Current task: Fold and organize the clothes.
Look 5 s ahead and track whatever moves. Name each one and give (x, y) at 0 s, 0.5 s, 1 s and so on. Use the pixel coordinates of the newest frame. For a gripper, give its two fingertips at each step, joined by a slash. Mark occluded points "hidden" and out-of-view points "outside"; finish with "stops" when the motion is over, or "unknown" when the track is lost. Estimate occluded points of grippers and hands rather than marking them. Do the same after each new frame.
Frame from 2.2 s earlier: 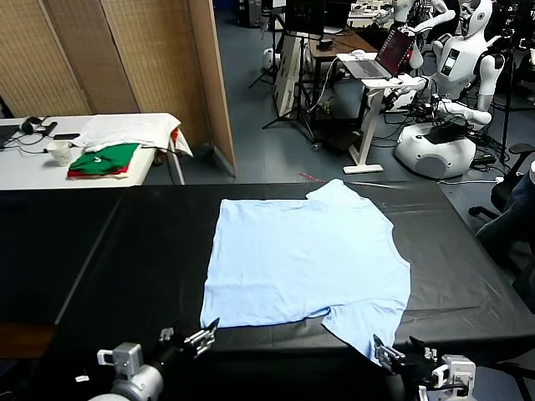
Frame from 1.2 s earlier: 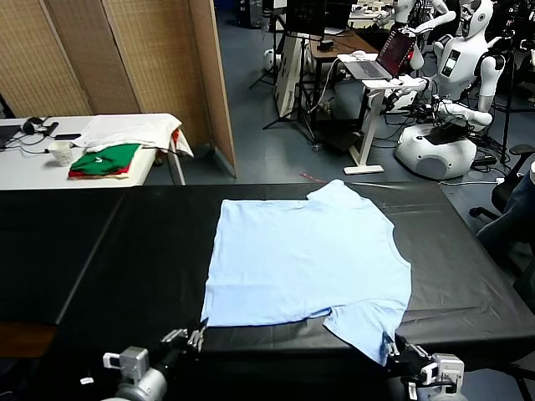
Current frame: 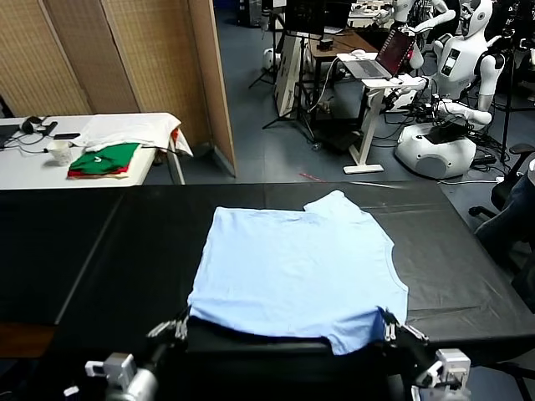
light blue t-shirt: (301, 270) (299, 256) (297, 249) (297, 248) (297, 248) (297, 248) (293, 250) (282, 262) (276, 270) stops
robot's left gripper: (193, 290)/(196, 290) (196, 267)/(199, 267) (195, 258)/(198, 259) (183, 261)/(208, 264) (181, 281)/(212, 283) (186, 283)/(204, 284) (181, 288)/(184, 289) (160, 303)/(163, 304) (128, 311)/(165, 314) (147, 261)/(180, 260) (167, 227)/(195, 225)
robot's right gripper: (379, 281)/(376, 281) (372, 255)/(369, 256) (364, 250)/(361, 250) (389, 259)/(357, 263) (397, 285)/(364, 288) (385, 285)/(381, 286) (380, 293)/(377, 294) (377, 304)/(373, 304) (390, 285)/(354, 291) (371, 224)/(340, 229) (358, 210)/(330, 214)

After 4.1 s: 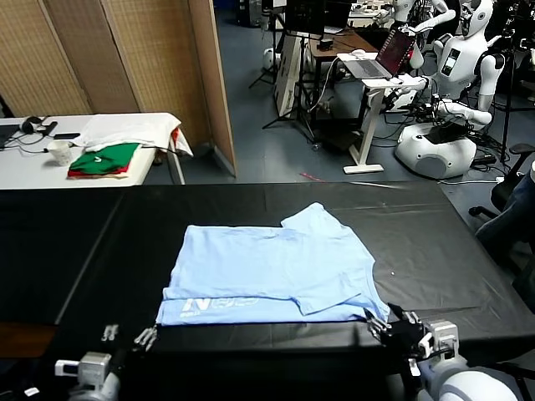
robot's left gripper: (129, 304)/(167, 306) (153, 251)/(183, 249) (170, 223)/(197, 221) (173, 220)/(199, 219) (184, 223)/(190, 223) (185, 220)/(187, 220) (177, 224)/(203, 222) (192, 224)/(195, 224) (190, 219)/(192, 219) (180, 228)/(183, 228) (179, 253)/(181, 254)
robot's right gripper: (389, 266)/(354, 271) (365, 217)/(335, 222) (356, 208)/(329, 212) (349, 209)/(323, 213) (339, 214)/(324, 216) (334, 215)/(332, 216) (334, 214)/(332, 214) (334, 212)/(332, 212) (340, 203)/(338, 204) (347, 216)/(344, 216) (347, 242)/(345, 242)

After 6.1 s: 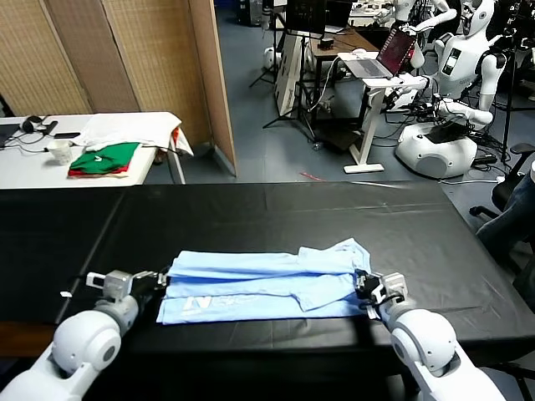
robot's left gripper: (172, 268)/(175, 269) (168, 274)/(181, 277) (162, 256)/(193, 258) (165, 256)/(194, 255) (179, 257)/(185, 257) (179, 253)/(182, 253) (176, 252)/(179, 253) (155, 250)/(184, 249) (161, 270)/(190, 267) (162, 279)/(191, 275) (180, 279)/(185, 278)
robot's right gripper: (358, 267)/(356, 268) (365, 262)/(350, 266) (374, 238)/(344, 242) (372, 237)/(343, 239) (358, 238)/(355, 238) (359, 238)/(357, 238) (358, 240)/(355, 240) (385, 237)/(353, 239) (387, 244)/(354, 246) (386, 245)/(353, 248) (383, 243)/(350, 246)

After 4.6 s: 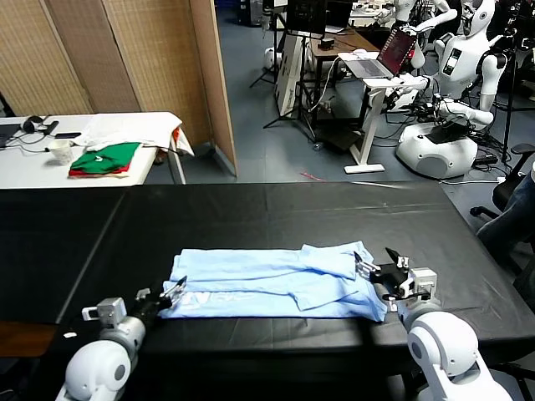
light blue t-shirt: (273, 282) (273, 282) (239, 279) (235, 278) (253, 278) (267, 277) (269, 278) stops
robot's left gripper: (164, 279)/(191, 276) (180, 279)/(184, 278) (145, 269)/(148, 269) (151, 262)/(154, 262) (234, 263)/(237, 263) (283, 258)/(286, 257) (296, 259)/(299, 259) (293, 256)/(308, 253) (244, 247)/(271, 243) (206, 257)/(235, 255) (210, 265)/(236, 260)
robot's right gripper: (385, 245)/(352, 248) (383, 242)/(350, 245) (387, 244)/(354, 246) (397, 247)/(363, 247) (416, 262)/(381, 261) (418, 264)/(382, 264) (414, 262)/(379, 262) (387, 256)/(353, 260) (340, 256)/(309, 266) (337, 261)/(307, 271) (351, 247)/(319, 253)

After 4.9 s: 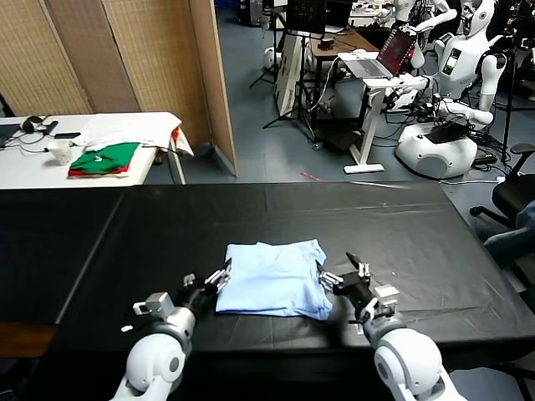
light blue t-shirt: (273, 279) (273, 279) (248, 277) (186, 271) (120, 256) (165, 261) (219, 262) (236, 263) (251, 265) (253, 266) (251, 262)
robot's left gripper: (207, 263)/(234, 258) (221, 270)/(242, 265) (225, 264)/(227, 264) (155, 255)/(158, 255) (90, 225)/(94, 226) (190, 245)/(193, 245) (255, 246)/(258, 246) (284, 249)/(287, 249) (260, 241)/(287, 243) (212, 229)/(243, 235) (180, 239)/(212, 243)
robot's right gripper: (350, 248)/(318, 255) (353, 245)/(320, 252) (362, 245)/(329, 251) (366, 247)/(333, 252) (361, 253)/(329, 258) (359, 258)/(326, 263) (344, 260)/(312, 267) (344, 267)/(313, 275) (327, 268)/(297, 275) (308, 263)/(279, 266) (283, 250)/(279, 250)

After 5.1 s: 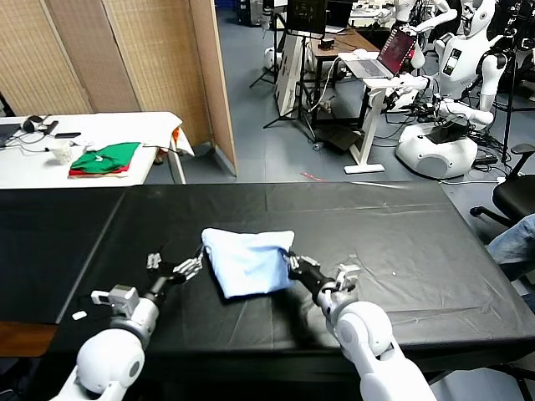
light blue t-shirt: (250, 261) (312, 251) (354, 246) (356, 247) (356, 247) (356, 247) (355, 247) (353, 247) (349, 250) stops
robot's left gripper: (175, 240)/(207, 244) (172, 245)/(204, 248) (178, 250)/(210, 253) (183, 249)/(215, 252) (180, 249)/(212, 252) (173, 253)/(206, 256) (167, 255)/(200, 257) (160, 258)/(194, 260) (160, 260)/(194, 262) stops
robot's right gripper: (283, 242)/(280, 242) (358, 236)/(355, 236) (400, 239)/(393, 240) (423, 226)/(388, 240) (360, 253)/(346, 282) (348, 250)/(344, 279) (338, 247)/(335, 274) (331, 246)/(327, 264) (322, 255)/(320, 257) (329, 255)/(327, 256) (328, 253)/(325, 253)

